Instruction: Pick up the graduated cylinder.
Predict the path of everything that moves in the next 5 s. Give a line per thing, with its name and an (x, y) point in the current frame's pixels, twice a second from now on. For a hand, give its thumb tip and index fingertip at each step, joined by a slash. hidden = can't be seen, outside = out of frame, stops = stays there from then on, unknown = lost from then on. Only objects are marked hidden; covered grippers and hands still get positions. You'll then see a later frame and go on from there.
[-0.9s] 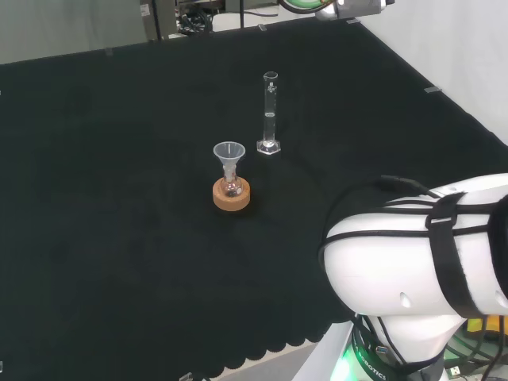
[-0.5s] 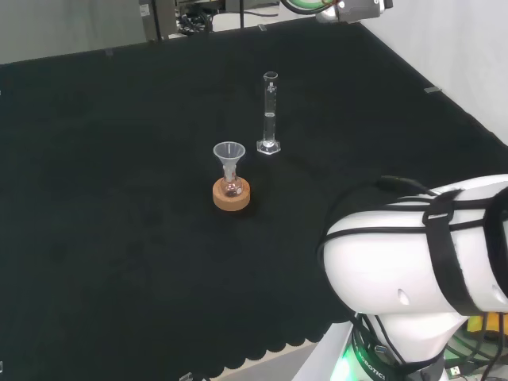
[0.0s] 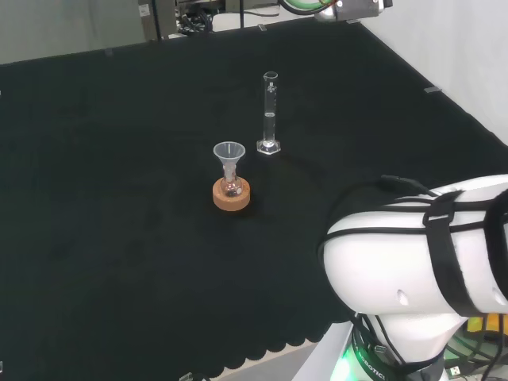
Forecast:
robot hand: outside outside outside (276, 17)/(292, 1) outside outside (290, 25)/(296, 8) (278, 71)/(279, 42) (280, 79)/(278, 48) (277, 92)/(276, 59) (273, 102)/(272, 69)

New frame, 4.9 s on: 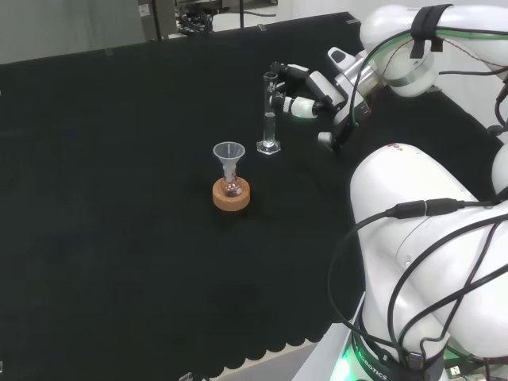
glass graduated cylinder: (270, 113) (270, 113) (270, 113) (270, 113) (270, 113) (270, 113) (270, 113) (269, 113) (270, 112) (273, 107) (277, 96)
robot hand: (274, 100)/(273, 67) (271, 107)/(270, 75) (268, 114)/(266, 82) (266, 118)/(263, 87) (265, 119)/(261, 90) (264, 118)/(260, 92) (264, 117)/(259, 94) (263, 116)/(257, 96) (263, 114)/(257, 96) (265, 110)/(261, 94) (268, 99)/(262, 85)

